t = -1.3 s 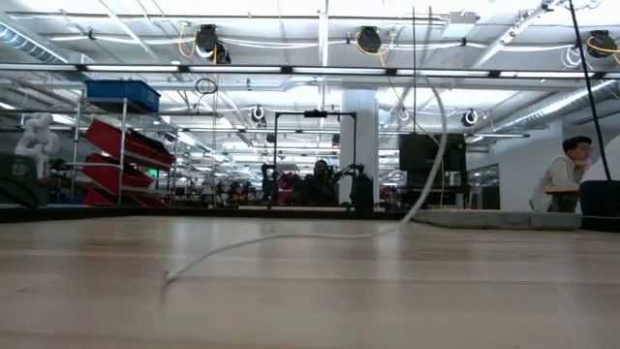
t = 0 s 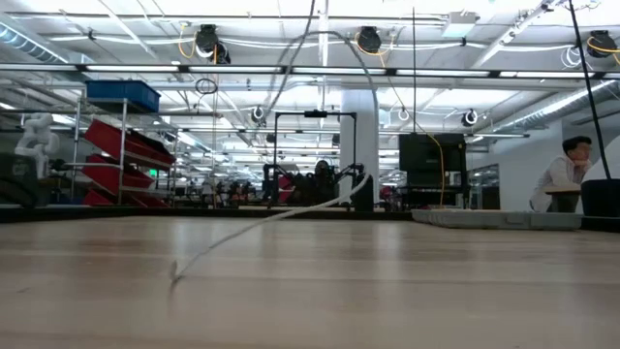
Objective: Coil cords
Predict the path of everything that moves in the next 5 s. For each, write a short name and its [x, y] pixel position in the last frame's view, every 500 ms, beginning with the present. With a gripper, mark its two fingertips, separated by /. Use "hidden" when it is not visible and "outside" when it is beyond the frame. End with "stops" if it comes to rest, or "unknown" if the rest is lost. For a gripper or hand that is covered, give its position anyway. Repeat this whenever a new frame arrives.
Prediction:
white cord: [306, 140] [304, 155] [302, 171] [300, 186] [314, 184] [331, 178] [337, 173] [326, 170] [300, 167] [284, 168] [286, 166]

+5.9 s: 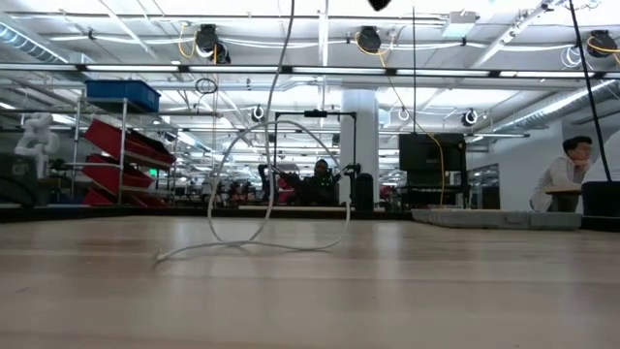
white cord: [268, 174] [256, 162] [240, 151] [252, 162] [273, 185] [273, 202] [262, 213] [256, 213] [256, 212] [267, 214] [291, 205]
right gripper: outside outside [331, 52]/[333, 34] [308, 123]/[305, 106] [340, 168]/[338, 159] [324, 115]/[321, 105] [278, 26]/[274, 9] [233, 44]/[229, 22] [200, 42]/[196, 27] [233, 62]/[230, 53] outside

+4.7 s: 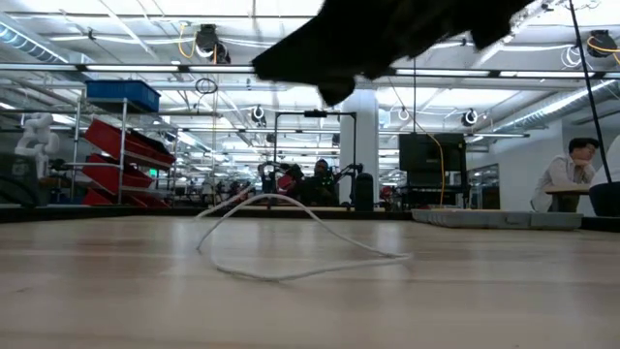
white cord: [274, 215] [301, 199] [343, 192] [407, 199] [371, 179] [340, 181] [312, 188] [317, 193] [332, 194] [334, 202] [262, 194]
right gripper: [256, 73]/[253, 65] outside outside outside outside outside outside outside outside outside [384, 32]/[392, 5]

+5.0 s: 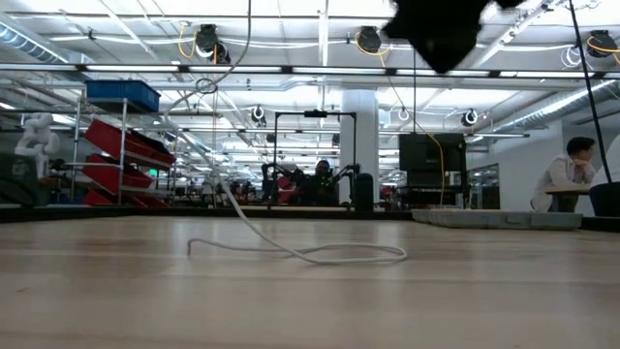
white cord: [262, 194] [262, 194] [263, 193] [263, 193] [334, 185] [431, 140] hidden [412, 78] [375, 78] [358, 85] [351, 104]
right gripper: [384, 32]/[392, 5] [294, 155]/[286, 135] [253, 205]/[247, 192] [235, 241]/[231, 233] [352, 163]/[347, 155] outside outside outside outside outside outside

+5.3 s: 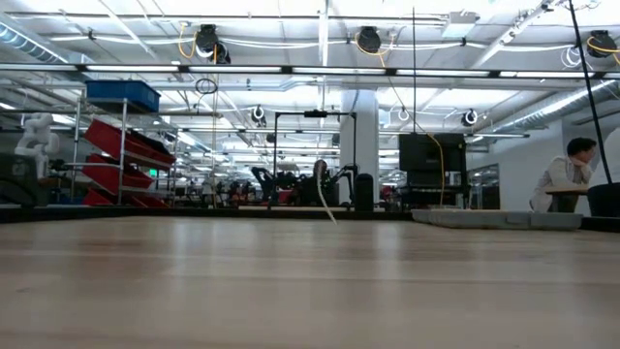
white cord: [344, 118] [329, 118] [372, 129] [417, 138] [453, 135] [454, 134] [410, 137] [323, 89] [299, 105] [295, 126] [311, 126]

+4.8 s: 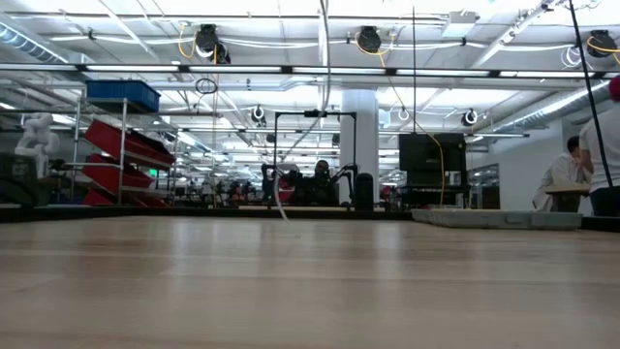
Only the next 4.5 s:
white cord: [305, 126] [319, 126] [293, 132] [259, 143] [282, 151] [273, 156] [289, 168] [436, 122] hidden hidden
right gripper: outside outside outside outside [265, 56]/[252, 24] [230, 107]/[210, 88] [246, 121]/[238, 110] outside outside outside

